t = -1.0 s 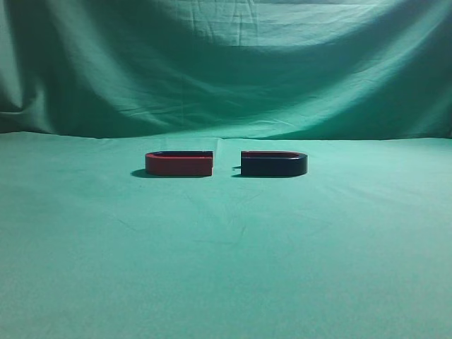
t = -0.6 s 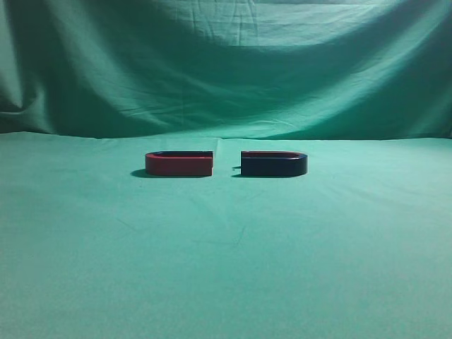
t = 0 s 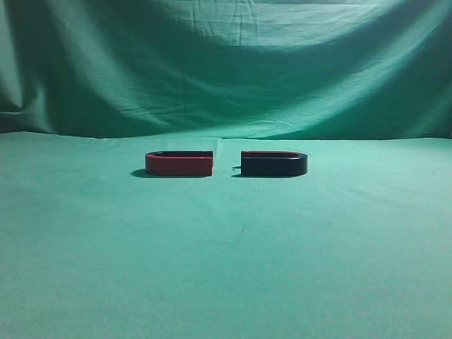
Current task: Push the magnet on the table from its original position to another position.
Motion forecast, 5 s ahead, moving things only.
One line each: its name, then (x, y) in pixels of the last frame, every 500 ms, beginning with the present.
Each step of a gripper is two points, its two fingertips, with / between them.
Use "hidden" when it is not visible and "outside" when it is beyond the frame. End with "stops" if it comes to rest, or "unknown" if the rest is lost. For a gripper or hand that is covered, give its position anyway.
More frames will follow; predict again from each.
horseshoe magnet with dark blue front: (274, 163) (274, 163) (274, 163) (274, 163) (274, 163) (274, 163) (269, 163) (257, 163) (246, 163) stops
robot's right gripper: outside outside outside outside (391, 80)/(391, 80) (327, 142)/(327, 142) (316, 163)/(316, 163) (292, 163)/(292, 163) (290, 125)/(290, 125) outside outside

